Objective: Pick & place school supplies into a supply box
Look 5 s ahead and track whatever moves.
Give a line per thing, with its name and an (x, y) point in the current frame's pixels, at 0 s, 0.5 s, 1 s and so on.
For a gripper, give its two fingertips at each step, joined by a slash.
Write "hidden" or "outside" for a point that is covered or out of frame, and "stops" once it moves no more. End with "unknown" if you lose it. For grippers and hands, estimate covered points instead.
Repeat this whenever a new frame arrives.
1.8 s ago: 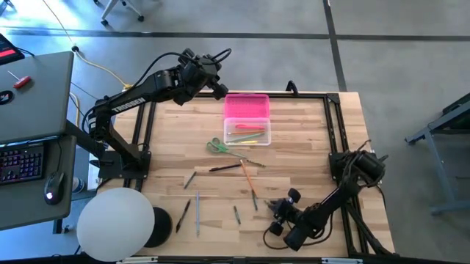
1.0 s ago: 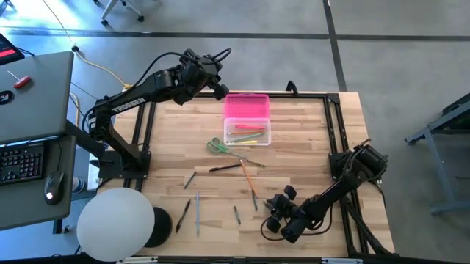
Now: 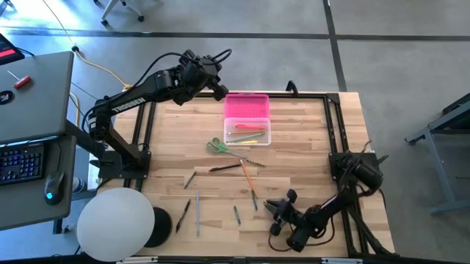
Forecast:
short gray pencil: (269, 205) hidden hidden hidden hidden (253, 136) stops
patterned olive pencil: (255, 163) (255, 163) (255, 163) (255, 163) (255, 163) (255, 163) (255, 163) (255, 163) (255, 163) (255, 163) (258, 141)
robot's right gripper: (266, 205)/(267, 202) (268, 204)/(268, 204) (261, 189)/(262, 189) (253, 134)/(254, 134) (251, 137)/(251, 137) (247, 143)/(247, 139) (257, 160)/(258, 156) (259, 165)/(261, 160) (252, 166)/(254, 162) (250, 166)/(250, 166) (255, 135)/(255, 134)

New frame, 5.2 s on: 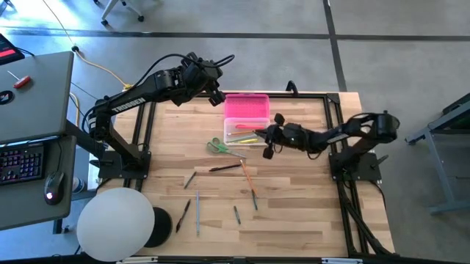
patterned olive pencil: (259, 133) (248, 136) hidden hidden (249, 136) stops
robot's left gripper: (212, 69)/(217, 76) (211, 72)/(215, 78) (204, 77)/(208, 84) (202, 96)/(206, 102) (206, 131)/(211, 137) (202, 142)/(206, 148) (204, 153)/(208, 158) (200, 163)/(204, 167) (191, 168)/(195, 173) (190, 172)/(193, 177) (191, 173)/(194, 178)
robot's right gripper: (255, 133)/(255, 133) (241, 136)/(241, 134) (235, 138)/(236, 134) (243, 159)/(243, 155) (246, 171)/(247, 166) (248, 170)/(249, 166) (247, 170)/(248, 166) (247, 175)/(247, 170) stops

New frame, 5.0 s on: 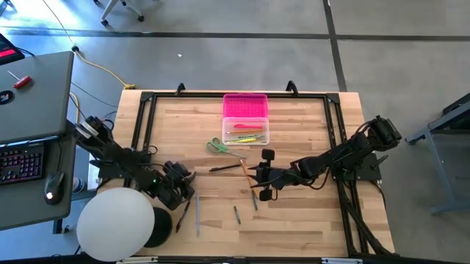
robot's left gripper: (191, 173)/(194, 178) (192, 173)/(196, 177) (191, 172)/(194, 177) (189, 173)/(193, 177) (191, 169)/(195, 173) (193, 169)/(193, 170) (198, 164)/(199, 165) (212, 146)/(213, 147) (240, 124)/(241, 125) (254, 129)/(255, 131) (253, 128)/(255, 131)
robot's right gripper: (248, 175)/(248, 170) (248, 175)/(248, 170) (248, 177)/(248, 172) (248, 178)/(248, 173) (248, 182)/(248, 177) (249, 182)/(248, 178) (249, 181)/(248, 176) (249, 183)/(249, 178) (249, 183)/(249, 178) (256, 184)/(256, 180) (256, 183)/(256, 179)

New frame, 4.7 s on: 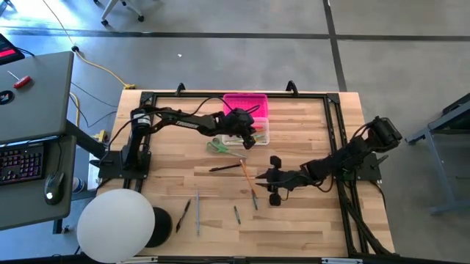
orange pencil: (249, 179) (249, 179) (249, 179) (249, 179) (249, 179) (249, 179) (251, 178) (257, 174) (259, 171) (260, 164) (257, 148)
robot's left gripper: (254, 129)/(255, 131) (253, 127)/(254, 129) (252, 127)/(253, 129) (250, 126)/(253, 130) (257, 116)/(261, 124) (256, 116)/(260, 123) (249, 111)/(253, 119) (245, 112)/(248, 120) (244, 120)/(246, 130) (244, 128)/(245, 138) (243, 128)/(243, 138)
robot's right gripper: (255, 184)/(256, 180) (256, 181)/(257, 177) (254, 178)/(255, 174) (253, 179)/(254, 175) (252, 183)/(253, 179) (247, 177)/(249, 173) (251, 174)/(253, 171) (262, 177)/(264, 173) (266, 174)/(267, 172) (262, 170)/(262, 169) (254, 141)/(254, 141)

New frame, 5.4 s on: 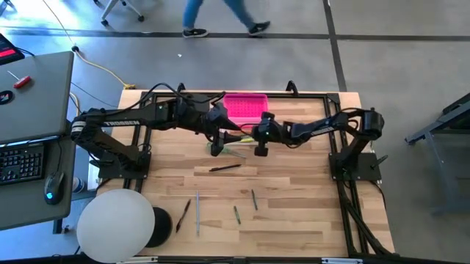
gray-green pen: (254, 200) (254, 200) (254, 200) (254, 200) (254, 200) (254, 200) (256, 199) (259, 199) (261, 198) (260, 189) (258, 181)
robot's right gripper: (252, 133)/(252, 133) (249, 134)/(250, 129) (253, 178)/(255, 173) (250, 201)/(252, 197) (251, 196)/(253, 192) (251, 195)/(253, 192) (254, 193)/(255, 191) (258, 195)/(259, 193) (261, 196)/(262, 194) (259, 192)/(259, 192) (247, 153)/(247, 153)

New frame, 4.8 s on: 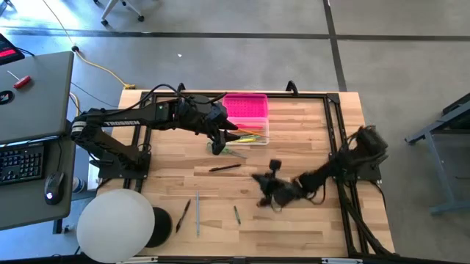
gray-green pen: (258, 181) hidden hidden (253, 136) stops
robot's right gripper: (252, 175)/(252, 174) (247, 138)/(247, 138) (248, 136)/(249, 132) (252, 137)/(253, 133) (251, 134)/(251, 133) (248, 132)/(249, 130) (244, 141)/(245, 137) (239, 165)/(240, 161) (228, 171)/(228, 167) stops

